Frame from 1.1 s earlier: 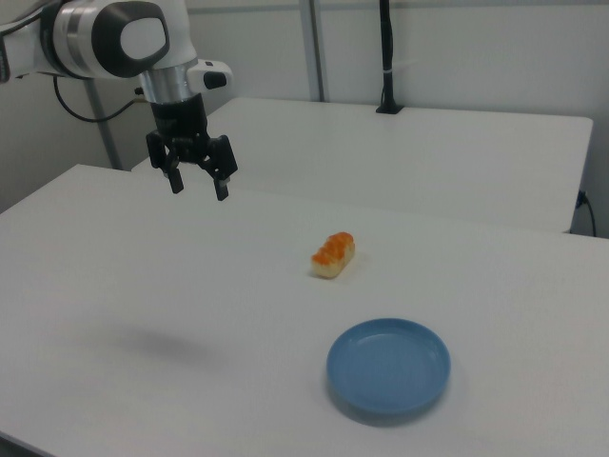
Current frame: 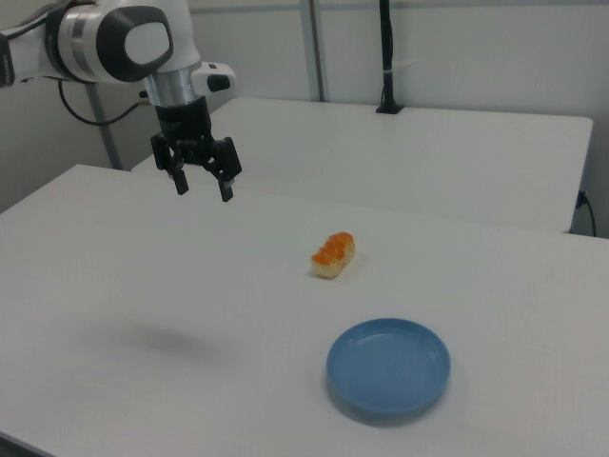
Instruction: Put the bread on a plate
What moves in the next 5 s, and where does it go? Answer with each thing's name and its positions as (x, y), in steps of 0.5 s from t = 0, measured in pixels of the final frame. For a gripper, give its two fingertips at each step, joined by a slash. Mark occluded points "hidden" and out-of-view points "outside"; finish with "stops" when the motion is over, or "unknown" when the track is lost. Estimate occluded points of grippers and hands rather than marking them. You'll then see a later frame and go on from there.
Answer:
orange-topped bread: (333, 255) (333, 255) (333, 255) (336, 258) (342, 264) (349, 271) (355, 295) (360, 332) (363, 355) stops
gripper: (229, 199)/(189, 193) (285, 199)/(248, 191) (345, 235)/(311, 227) (352, 259)/(319, 250) (343, 259)/(329, 255) (347, 253)/(333, 250) (376, 323)/(359, 320) (379, 360)/(348, 352) (392, 338)/(344, 327) (291, 221)/(249, 211) (242, 201)/(199, 194)

